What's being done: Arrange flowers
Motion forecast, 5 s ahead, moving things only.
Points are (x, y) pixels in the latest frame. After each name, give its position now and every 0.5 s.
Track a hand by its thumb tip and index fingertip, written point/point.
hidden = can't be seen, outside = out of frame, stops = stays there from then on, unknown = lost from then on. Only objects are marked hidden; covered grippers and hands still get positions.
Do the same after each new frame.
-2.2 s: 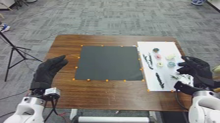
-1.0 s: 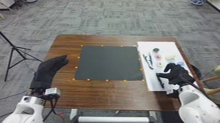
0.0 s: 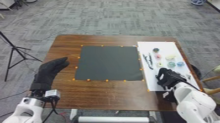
slender green leafy sprig: (160, 81) (147, 74) (133, 66) (109, 64) (92, 68) (89, 71) stops
left robot hand: (65, 64)/(69, 63) (56, 65)/(60, 63) (47, 66)/(51, 64) (42, 68)/(46, 66) (45, 67)/(49, 65) (48, 66)/(52, 64) (47, 67)/(52, 65) (47, 70)/(52, 68) (47, 73)/(52, 71) (48, 73)/(53, 72) (49, 73)/(54, 72)
right robot hand: (158, 83)/(157, 78) (144, 74)/(144, 70) (131, 66)/(130, 62) (107, 64)/(107, 60) (91, 68)/(90, 65) (90, 66)/(88, 63) (92, 60)/(90, 55) (131, 63)/(132, 57) (169, 65)/(175, 59) (177, 76)/(183, 70) (175, 78)/(178, 75)

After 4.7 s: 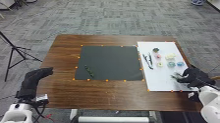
branching green sprig: (182, 80) (178, 78) (146, 61) (117, 57) (104, 64) (102, 68) (102, 70) stops
left robot hand: (48, 73)/(53, 72) (49, 73)/(54, 72) (49, 71)/(54, 70) (51, 70)/(55, 68) (52, 70)/(56, 68) (54, 70)/(59, 69) (57, 71)/(61, 69) stops
right robot hand: (177, 80)/(183, 75) (174, 77)/(175, 74) (142, 62)/(144, 58) (114, 59)/(115, 54) (102, 64)/(103, 60) (101, 67)/(100, 64) (106, 62)/(101, 57) (116, 63)/(114, 57) (115, 73)/(113, 67) (107, 76)/(105, 70) (114, 71)/(113, 65)

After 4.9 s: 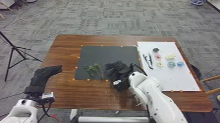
right robot hand: (106, 76)/(105, 69) (143, 53)/(146, 50) (140, 57)/(145, 53) (140, 61)/(145, 55) (145, 63)/(149, 58) (145, 63)/(145, 59) (144, 56)/(145, 53) (143, 56)/(148, 52) (141, 57)/(148, 52) (140, 57)/(145, 53) (140, 57)/(142, 54)

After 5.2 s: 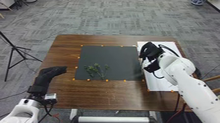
dark forked sprig: (146, 63) (146, 63) (146, 63) (142, 65) (137, 63) (134, 62) (130, 73) (131, 73) (131, 73) (131, 73) (129, 73)
right robot hand: (139, 57)/(141, 54) (133, 57)/(139, 52) (134, 67)/(140, 61) (137, 68)/(137, 64) (133, 65)/(132, 61) (129, 65)/(128, 62) (126, 79)/(123, 76) (123, 74)/(123, 70) (124, 66)/(128, 68) (129, 68)/(133, 73) (134, 62)/(138, 65)

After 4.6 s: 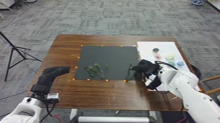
dark forked sprig: (131, 73) (128, 72) (125, 72) (125, 72) (125, 72) (125, 72) (125, 72) (125, 72) (125, 72) hidden hidden
left robot hand: (65, 72)/(69, 71) (65, 73)/(70, 72) (66, 73)/(70, 72) (66, 74)/(70, 73) (66, 74)/(71, 73) (67, 75)/(72, 74) (68, 75)/(72, 74) (68, 75)/(73, 74) (64, 74)/(68, 73) (54, 73)/(59, 70) (44, 72)/(49, 68)
right robot hand: (130, 68)/(134, 75) (135, 60)/(139, 63) (140, 53)/(144, 50) (163, 52)/(167, 48) (153, 67)/(161, 63) (152, 66)/(160, 61) (152, 62)/(160, 58) (153, 65)/(159, 61) (143, 66)/(145, 62) (116, 66)/(118, 63) (90, 67)/(90, 64)

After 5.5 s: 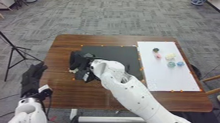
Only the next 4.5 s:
small cream daisy flower: (74, 70) (78, 70) (82, 70) stops
left robot hand: (42, 71)/(47, 67) (45, 73)/(50, 69) (46, 77)/(51, 74) (47, 81)/(50, 76) (54, 80)/(50, 76) (53, 79)/(50, 76) (53, 79)/(50, 76) (51, 75)/(51, 72) (49, 72)/(51, 69) (48, 69)/(52, 66)
right robot hand: (71, 69)/(70, 65) (75, 69)/(75, 65) (80, 69)/(81, 64) (85, 66)/(87, 60) (88, 69)/(89, 62) (85, 71)/(87, 64) (81, 75)/(82, 67) (115, 66)/(116, 59) (148, 57)/(151, 51) (175, 50)/(179, 44)

